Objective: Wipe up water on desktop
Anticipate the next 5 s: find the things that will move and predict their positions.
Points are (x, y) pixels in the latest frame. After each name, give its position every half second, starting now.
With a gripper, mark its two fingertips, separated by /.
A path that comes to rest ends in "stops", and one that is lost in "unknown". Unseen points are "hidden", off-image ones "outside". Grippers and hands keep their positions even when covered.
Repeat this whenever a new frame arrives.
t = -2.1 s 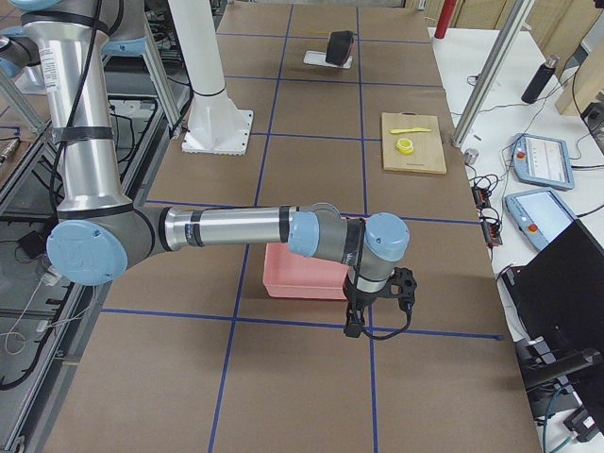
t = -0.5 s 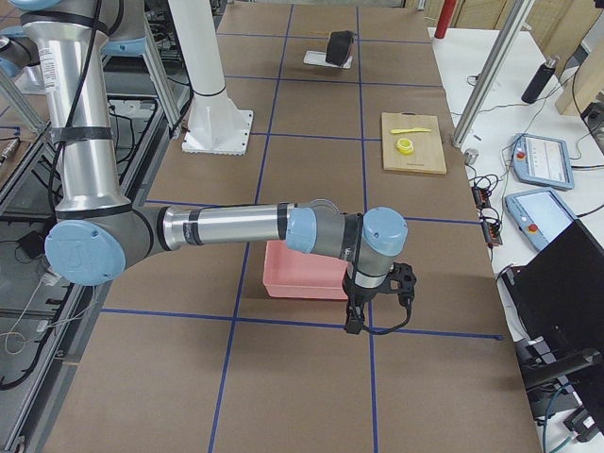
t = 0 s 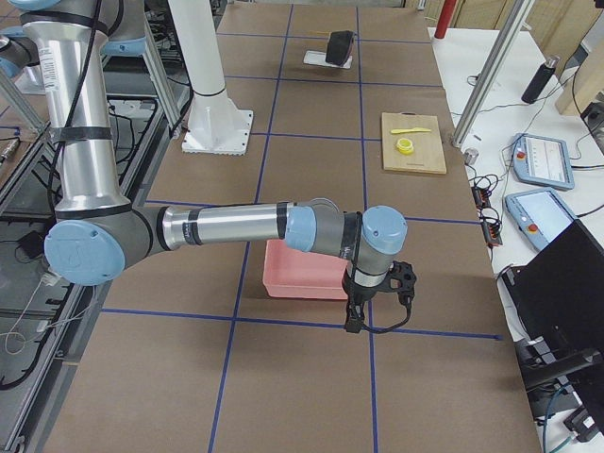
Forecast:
robot's left gripper: outside outside outside outside outside outside (350, 10)/(353, 14) (351, 21)/(353, 25) (350, 27)/(352, 31) (350, 30)/(350, 34) (350, 34)/(350, 36)
robot's right gripper: (350, 293)/(349, 327) (349, 292)/(349, 326) (351, 288)/(351, 322) (355, 284)/(355, 318) (356, 276)/(358, 309) (354, 271)/(356, 304) (353, 263)/(353, 296) stops

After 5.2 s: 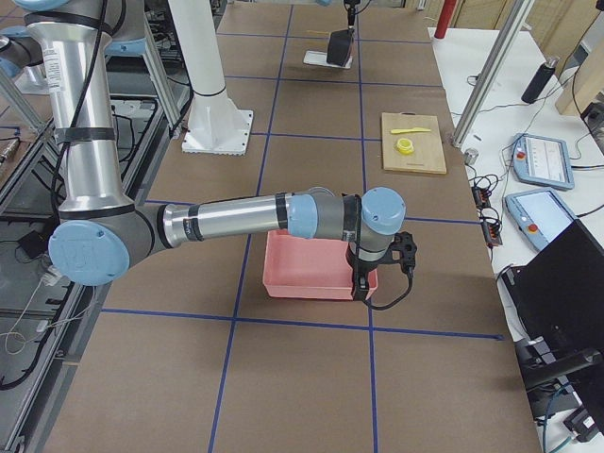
dark grey cloth: (340, 47) (342, 36) (344, 26) (354, 25) (367, 26) (373, 36) (367, 61) (362, 85) (357, 96) (353, 102) (349, 102)
robot's left gripper: (349, 35)/(349, 36) (348, 31)/(348, 31) (351, 11)/(351, 11) outside outside (382, 14)/(382, 14) (376, 40)/(377, 40) (367, 65)/(368, 65) (364, 80)/(365, 80) (360, 82)/(361, 82) (356, 86)/(356, 86)
robot's right gripper: (354, 260)/(355, 293) (354, 260)/(355, 293) (355, 256)/(357, 289) (361, 226)/(367, 258) (368, 176)/(383, 203) (366, 143)/(384, 164) (354, 113)/(372, 130) (336, 102)/(353, 115) (327, 99)/(344, 110) stops

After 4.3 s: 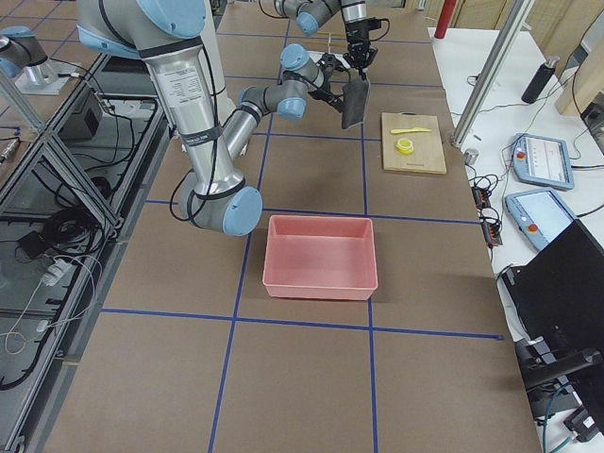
dark grey cloth: (355, 102) (351, 102) (347, 102) (343, 102) (342, 103) (341, 104) (341, 105) (341, 106) (346, 117) (349, 138) (347, 164)
robot's left gripper: (363, 81)/(364, 81) (357, 85)/(358, 85) (354, 86)/(355, 86) (350, 81)/(350, 81) (349, 80)/(349, 80) (348, 83)/(348, 83) (349, 85)/(349, 85) (345, 84)/(353, 84) (341, 68)/(357, 67) (350, 51)/(361, 52) (351, 38)/(358, 43)
robot's right gripper: (326, 100)/(341, 111) (326, 101)/(340, 111) (326, 100)/(341, 110) (327, 100)/(342, 110) (327, 100)/(341, 110) (329, 102)/(340, 110) (334, 106)/(335, 106) (334, 106)/(335, 106) (337, 112)/(337, 113) (348, 133)/(349, 133) (353, 160)/(354, 160)

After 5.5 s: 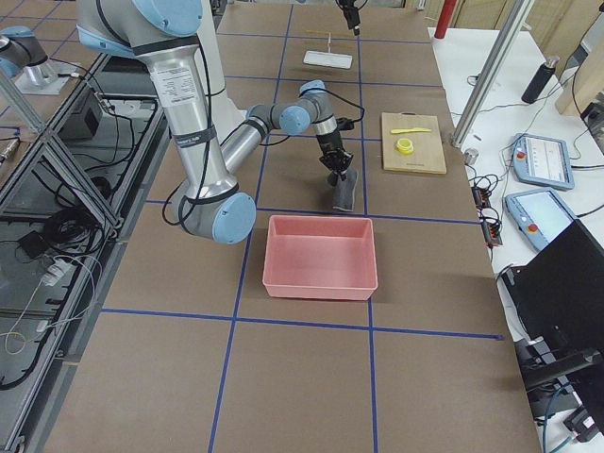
dark grey cloth: (344, 190) (332, 182) (319, 174) (306, 162) (293, 150) (313, 163) (338, 180) (328, 181) (317, 183) (305, 184) (319, 167)
robot's right gripper: (343, 180)/(344, 180) (329, 183)/(329, 183) (311, 167)/(311, 167) (291, 149)/(291, 150) (288, 140)/(288, 141) (312, 161)/(313, 161) (341, 180)/(342, 180) (359, 193)/(359, 193) (340, 185)/(340, 186) (303, 177)/(303, 177) (292, 164)/(293, 164)

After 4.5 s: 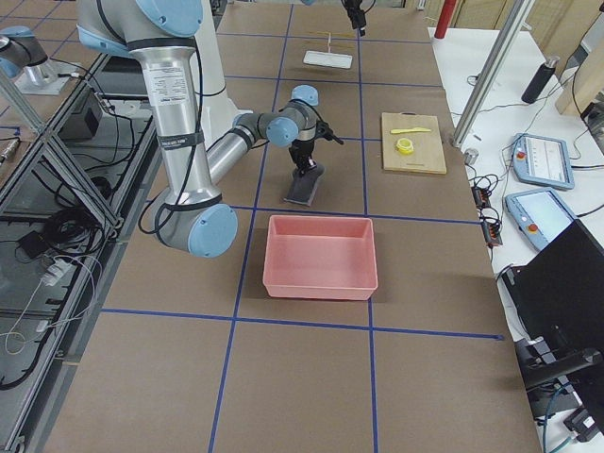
dark grey cloth: (305, 184) (320, 166) (336, 148) (336, 181) (333, 217) (329, 237) (327, 253) stops
robot's left gripper: (355, 31)/(362, 37) (355, 31)/(362, 37) (355, 31)/(362, 37) (355, 31)/(362, 37) (355, 31)/(362, 37) (355, 31)/(362, 37) (354, 25)/(358, 33) outside/(345, 6) outside outside outside
robot's right gripper: (301, 176)/(302, 176) (293, 163)/(293, 163) (327, 140)/(327, 141) (342, 165)/(342, 166) (326, 211)/(326, 211) (323, 221)/(323, 225) (327, 239)/(327, 263) (329, 254)/(331, 282) (331, 265)/(331, 295) (332, 274)/(329, 305) (332, 273)/(326, 305)

